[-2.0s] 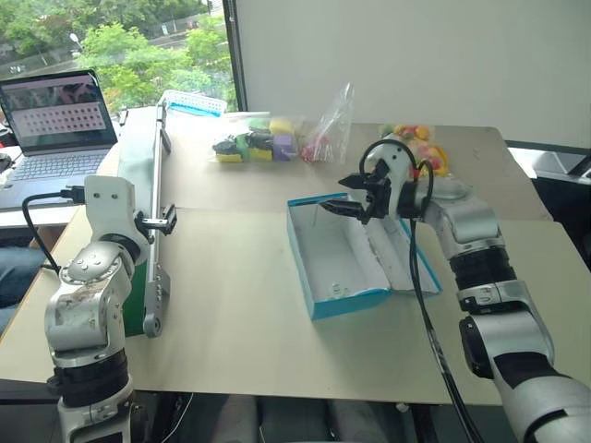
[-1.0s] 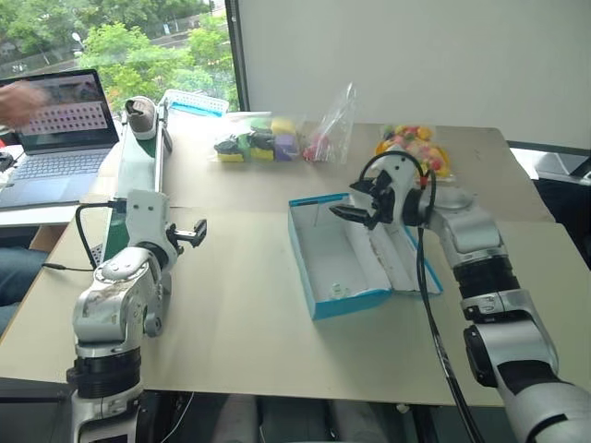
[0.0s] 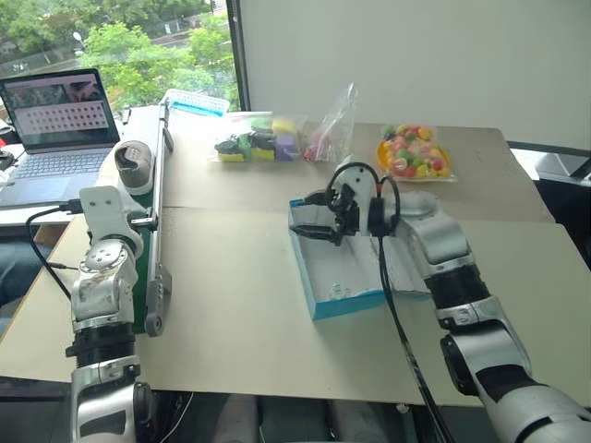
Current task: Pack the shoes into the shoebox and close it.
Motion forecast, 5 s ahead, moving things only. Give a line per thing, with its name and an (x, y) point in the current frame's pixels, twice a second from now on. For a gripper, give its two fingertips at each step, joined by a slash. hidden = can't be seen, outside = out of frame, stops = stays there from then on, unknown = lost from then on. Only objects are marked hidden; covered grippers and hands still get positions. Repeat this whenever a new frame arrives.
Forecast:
grey shoe with white sole: (135, 167) (132, 190) (171, 180) (294, 134) (344, 151) (343, 156) (343, 151) (357, 149) (356, 145) (352, 182) (354, 247)
left gripper: (152, 209)/(107, 211) (157, 207)/(117, 209) (187, 193)/(158, 193) (302, 161)/(272, 148) (351, 179)/(323, 162) (350, 183)/(322, 165) (349, 177)/(321, 160) (365, 178)/(334, 159) (363, 180)/(330, 160) (299, 181)/(265, 160) (295, 181)/(260, 161)
right gripper: (289, 228)/(304, 200) (297, 231)/(313, 203) (317, 214)/(334, 193) (349, 142)/(359, 140) (364, 126)/(371, 124) (372, 126)/(381, 124) (371, 125)/(380, 123) (367, 130)/(374, 129) (363, 135)/(371, 133) (359, 171)/(367, 166) (354, 231)/(361, 224)

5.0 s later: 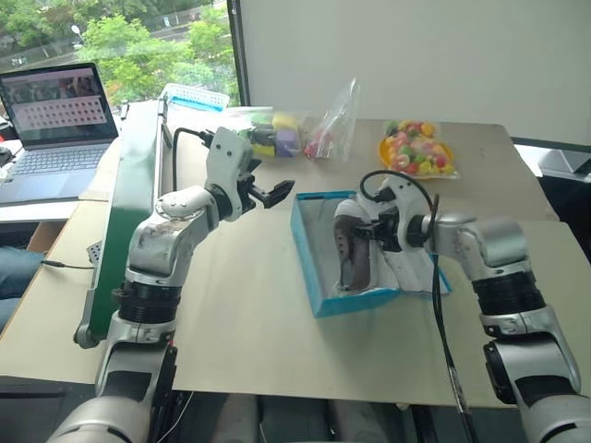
grey shoe with white sole: hidden hidden hidden (66, 100) (139, 121) (128, 147) (124, 175) (120, 210) (129, 210) (217, 185) (304, 160)
left gripper: (295, 181)/(260, 161) (298, 181)/(263, 161) (300, 189)/(267, 168) (238, 182)/(197, 174) (205, 199)/(161, 194) (166, 197)/(121, 197) (136, 194)/(92, 196) (128, 201)/(96, 203) (121, 191)/(108, 196) (214, 167)/(203, 168) (307, 143)/(297, 140)
right gripper: (354, 231)/(361, 224) (332, 240)/(340, 230) (314, 186)/(336, 157) (317, 195)/(335, 164) (271, 229)/(284, 196) (284, 222)/(303, 194) (284, 222)/(304, 194) (302, 219)/(321, 190) (308, 215)/(329, 188) (325, 170)/(340, 149) (341, 125)/(352, 110)

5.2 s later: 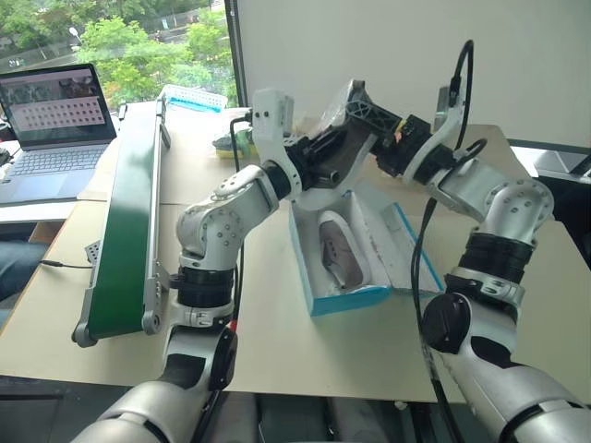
grey shoe with white sole: (344, 252) (344, 252) (345, 253) (347, 254) (344, 254) (339, 252) (340, 251) (339, 251) (338, 251) (338, 251) (327, 247)
grey shoe with white sole: (339, 150) (348, 159) (352, 195) (336, 248) (327, 265) (321, 263) (320, 261) (319, 260) (319, 259) (319, 259) (309, 256)
blue shoebox with hinged lid: (356, 251) (356, 251) (356, 251) (355, 253) (349, 254) (346, 253) (349, 251) (349, 250) (355, 245) (365, 235) (352, 222)
left gripper: (344, 133)/(335, 128) (322, 130)/(307, 126) (291, 138)/(268, 132) (297, 165)/(273, 155) (292, 196)/(271, 182) (289, 237)/(273, 214) (289, 246)/(278, 221) (298, 249)/(291, 222) (297, 245)/(290, 217) (291, 238)/(285, 211) (291, 233)/(284, 205)
right gripper: (347, 107)/(356, 94) (352, 126)/(359, 121) (352, 163)/(360, 157) (330, 220)/(338, 214) (309, 250)/(313, 236) (314, 233)/(323, 211) (374, 234)/(397, 218) (414, 308)/(419, 292) (434, 301)/(432, 286) (456, 248)/(462, 241) (429, 186)/(437, 185)

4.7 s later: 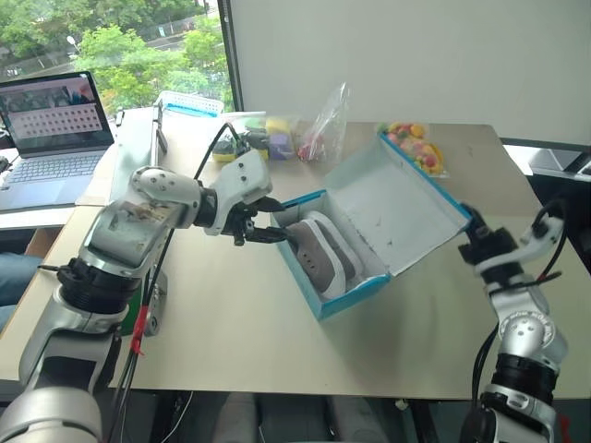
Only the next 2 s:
grey shoe with white sole: (336, 250) (321, 245) (323, 243) hidden hidden
grey shoe with white sole: (317, 258) (304, 254) (308, 252) hidden hidden
blue shoebox with hinged lid: (364, 227) (344, 218) (327, 228) (318, 241) (316, 247)
right gripper: (461, 207)/(468, 206) (407, 173)/(416, 171) (360, 194)/(368, 192) (347, 176)/(354, 173) (338, 177)/(346, 174)

